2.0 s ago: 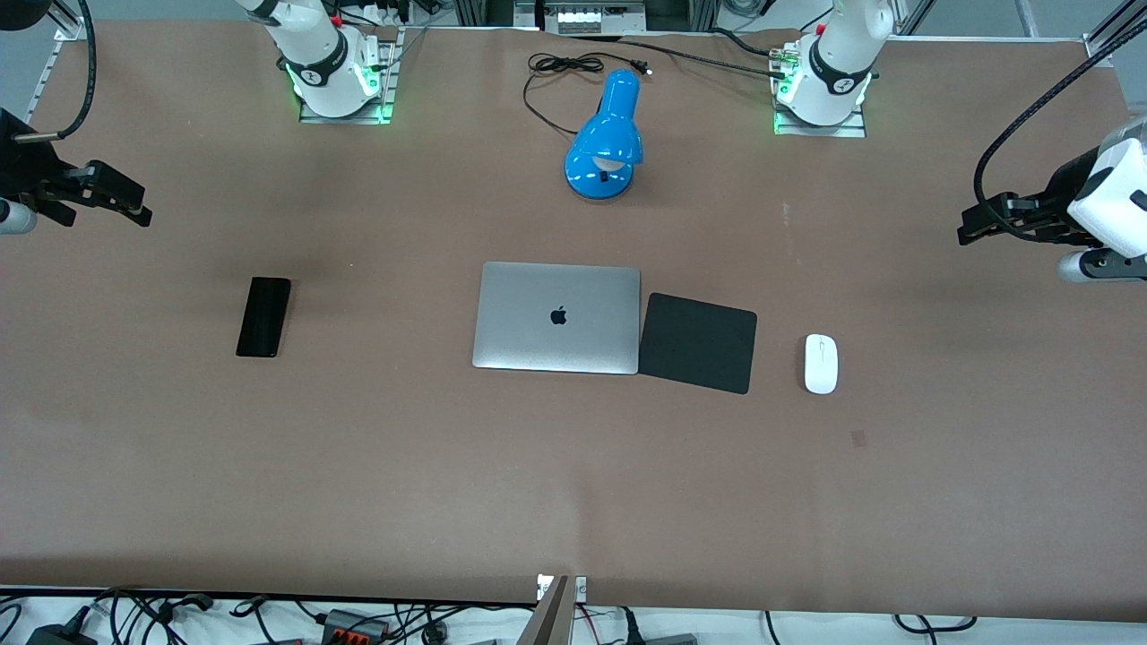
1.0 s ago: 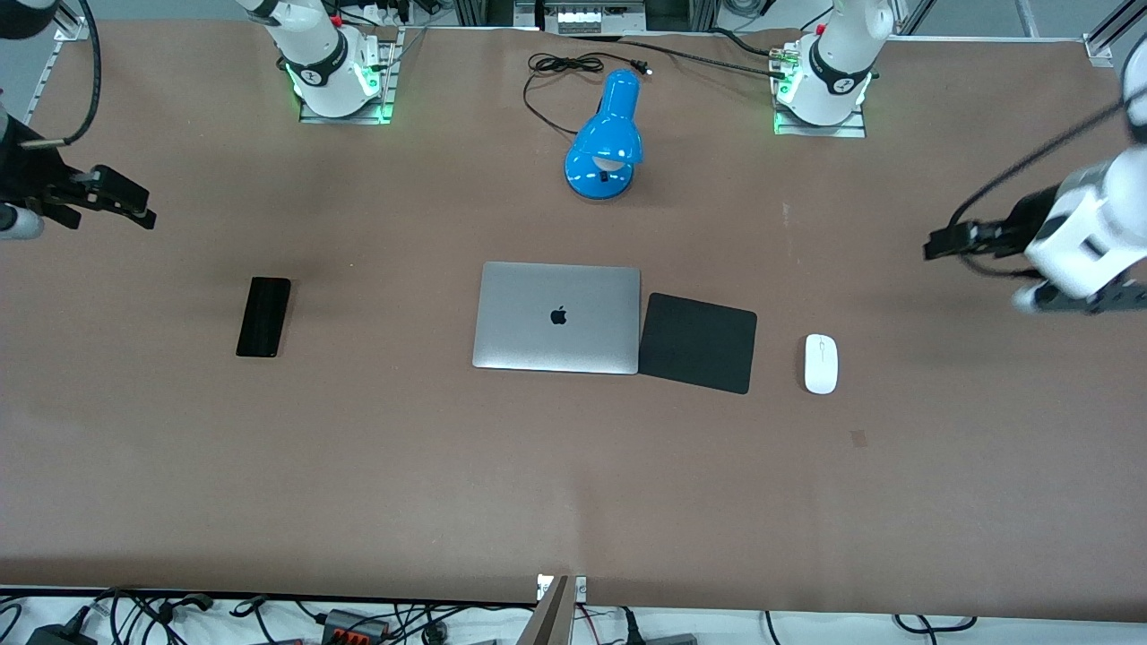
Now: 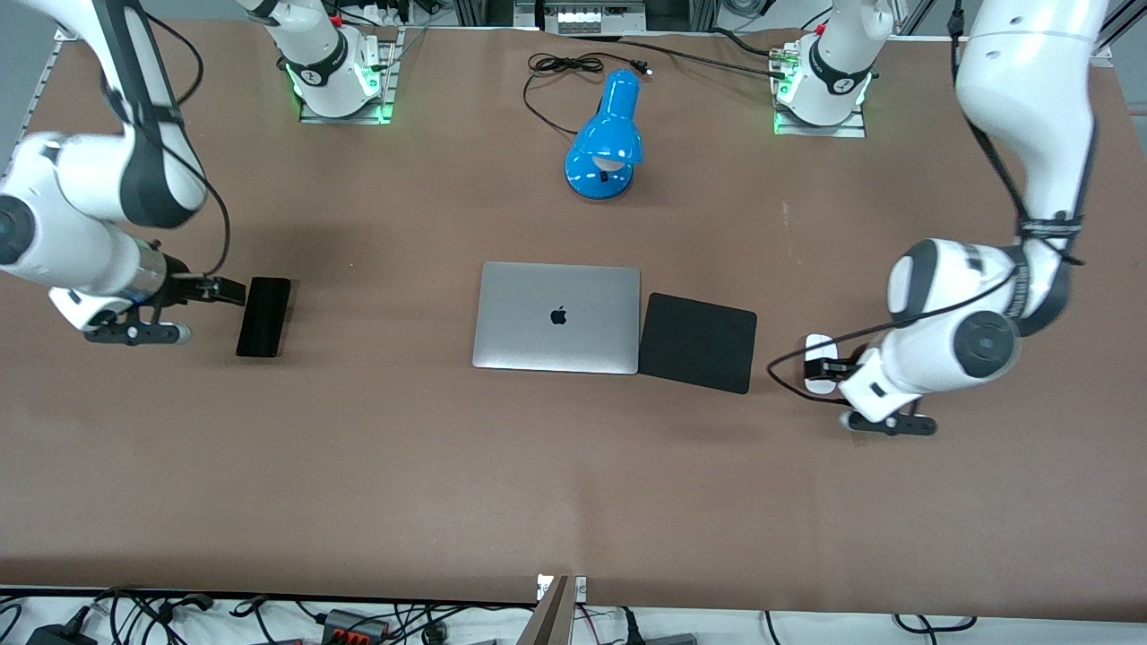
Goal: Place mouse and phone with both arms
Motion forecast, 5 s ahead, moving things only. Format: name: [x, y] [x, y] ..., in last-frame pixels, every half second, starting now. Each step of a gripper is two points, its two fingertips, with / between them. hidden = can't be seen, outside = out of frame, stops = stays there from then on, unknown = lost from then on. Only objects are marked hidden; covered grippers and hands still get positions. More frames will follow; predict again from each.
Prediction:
black smartphone: [263, 317] [263, 317] [263, 317] [263, 317] [263, 317] [263, 317] [283, 320] [334, 319] [394, 317] [435, 315] [438, 313]
white computer mouse: [821, 364] [821, 364] [821, 364] [821, 364] [821, 364] [821, 364] [819, 364] [788, 353] [746, 339] [718, 331] [714, 333]
robot's left gripper: [810, 375]/[861, 378] [805, 369]/[852, 376] [802, 361]/[849, 368] [798, 361]/[844, 368] [799, 362]/[839, 368] [803, 363]/[834, 368] [803, 364]/[833, 368] [767, 354]/[798, 359] [707, 333]/[737, 336] [696, 328]/[727, 331] [694, 333]/[724, 337]
robot's right gripper: [187, 299]/[240, 300] [220, 311]/[265, 315] [235, 317]/[279, 321] [240, 316]/[282, 320] [242, 313]/[284, 317] [247, 313]/[281, 316] [255, 315]/[293, 315] [332, 314]/[371, 314] [398, 311]/[435, 317] [419, 308]/[455, 314] [422, 308]/[457, 314]

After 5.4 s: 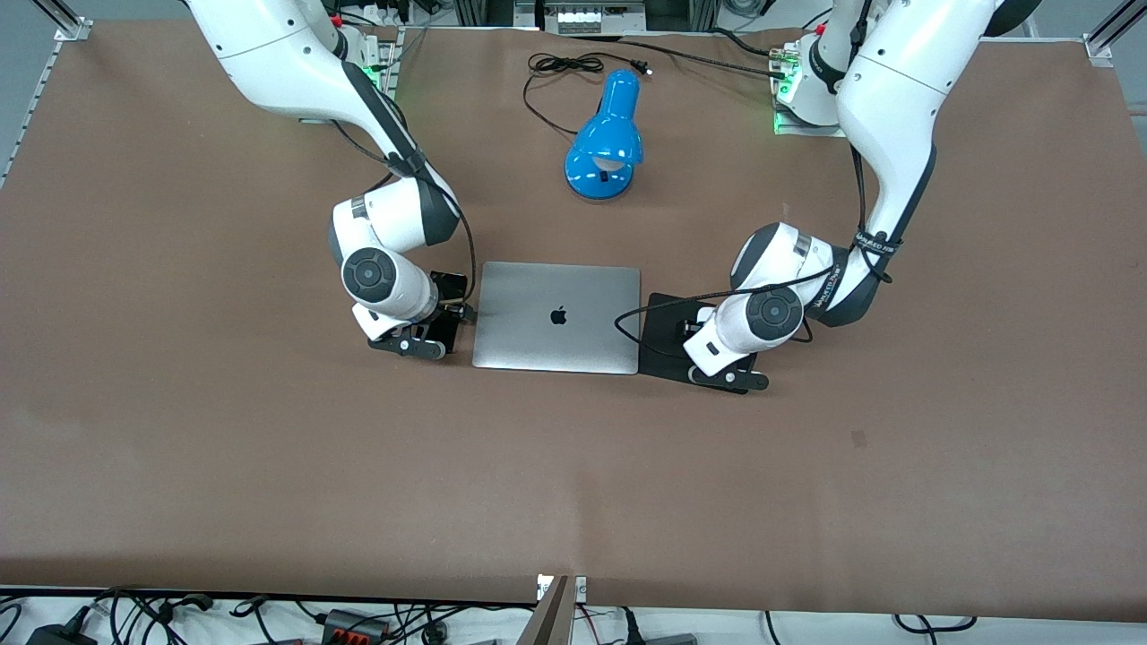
robot's left gripper: [688, 334]/[730, 339] [715, 349]/[763, 351] [834, 350]/[890, 353] [923, 286]/[987, 287] [913, 248]/[973, 243] [898, 233]/[964, 224] [944, 243]/[1013, 236] stops
robot's right gripper: [419, 309]/[458, 316] [386, 309]/[436, 318] [281, 321]/[341, 331] [146, 315]/[211, 323] [56, 304]/[129, 307] [47, 283]/[121, 285] [74, 258]/[145, 259] [76, 241]/[147, 241] stops

